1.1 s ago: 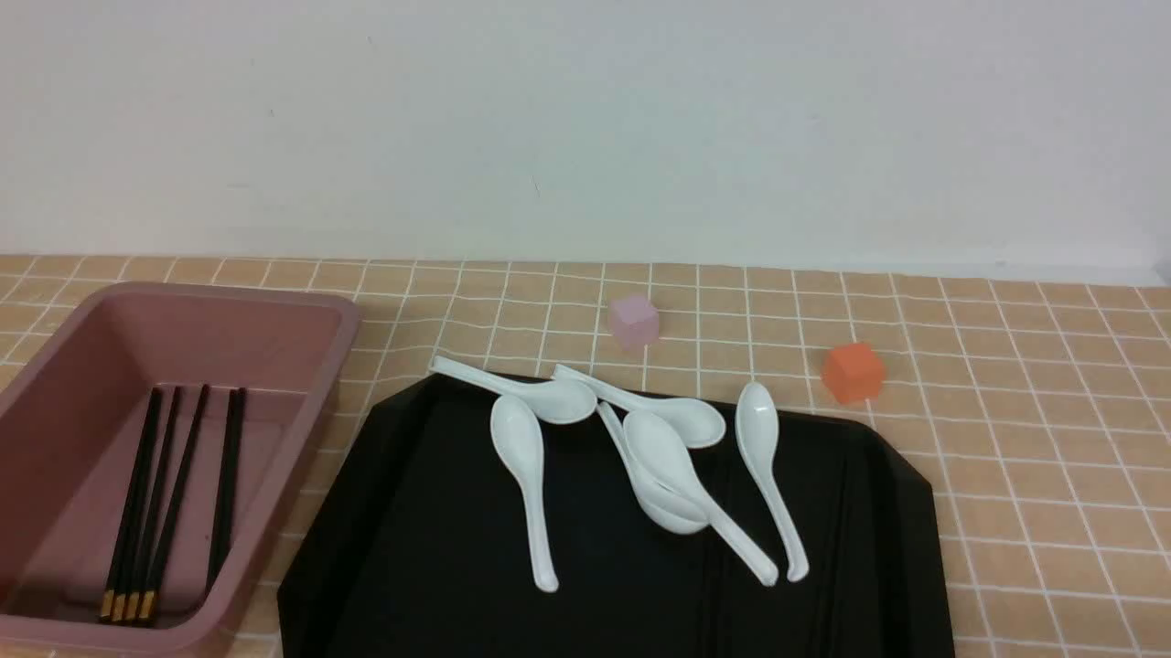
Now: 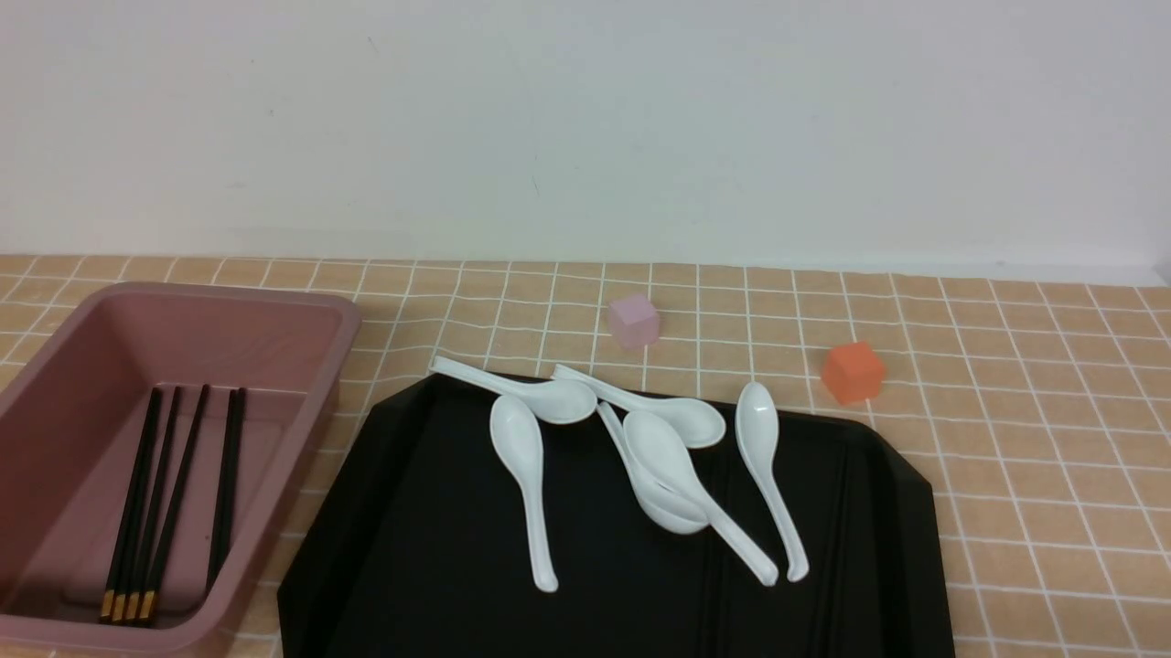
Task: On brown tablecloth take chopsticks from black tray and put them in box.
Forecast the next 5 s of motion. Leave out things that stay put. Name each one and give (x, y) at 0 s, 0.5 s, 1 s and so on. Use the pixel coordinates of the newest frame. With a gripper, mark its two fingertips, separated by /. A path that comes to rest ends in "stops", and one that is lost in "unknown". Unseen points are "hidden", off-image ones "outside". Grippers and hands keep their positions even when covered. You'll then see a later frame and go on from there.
black chopsticks with gold ends: (712, 574) (712, 574) (712, 574) (712, 574) (712, 574) hidden hidden hidden hidden (512, 294) (143, 370)
robot's right gripper: outside outside outside outside outside outside outside outside (701, 573)/(730, 576) (494, 394)/(523, 397) (145, 461)/(172, 461)

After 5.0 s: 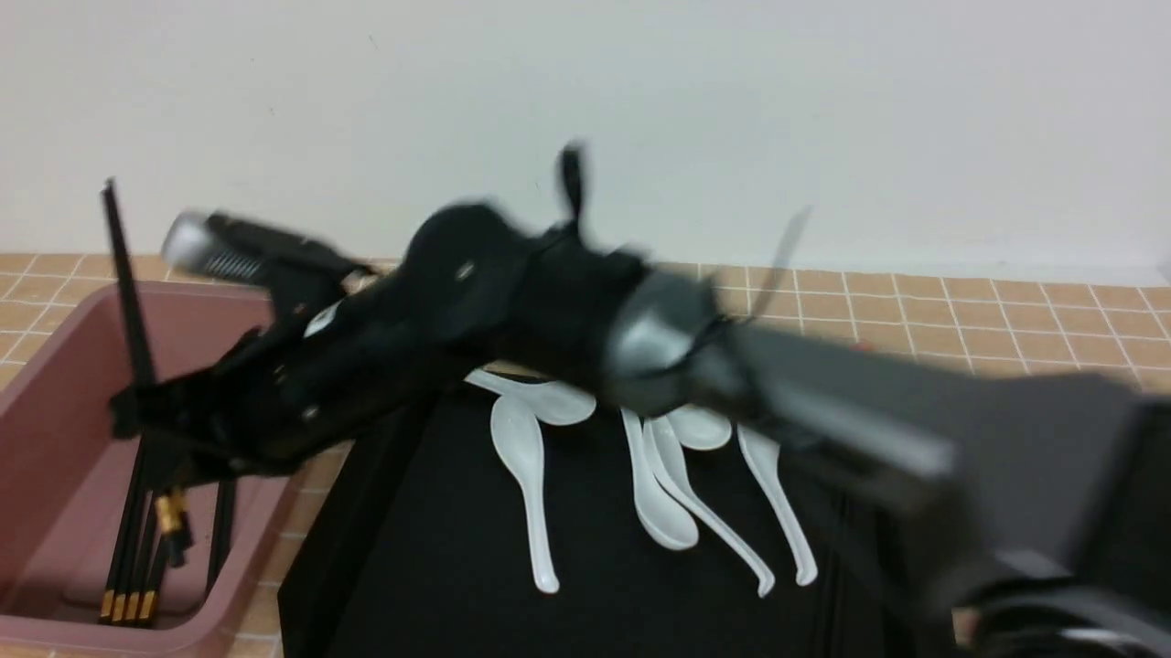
black chopsticks with gold ends: (143, 373) (158, 395) (201, 506) stops
robot's right gripper: (152, 459)/(180, 460) (127, 468)/(175, 467) (295, 325)/(297, 325) (1043, 181)/(1044, 180) outside outside outside outside outside stops

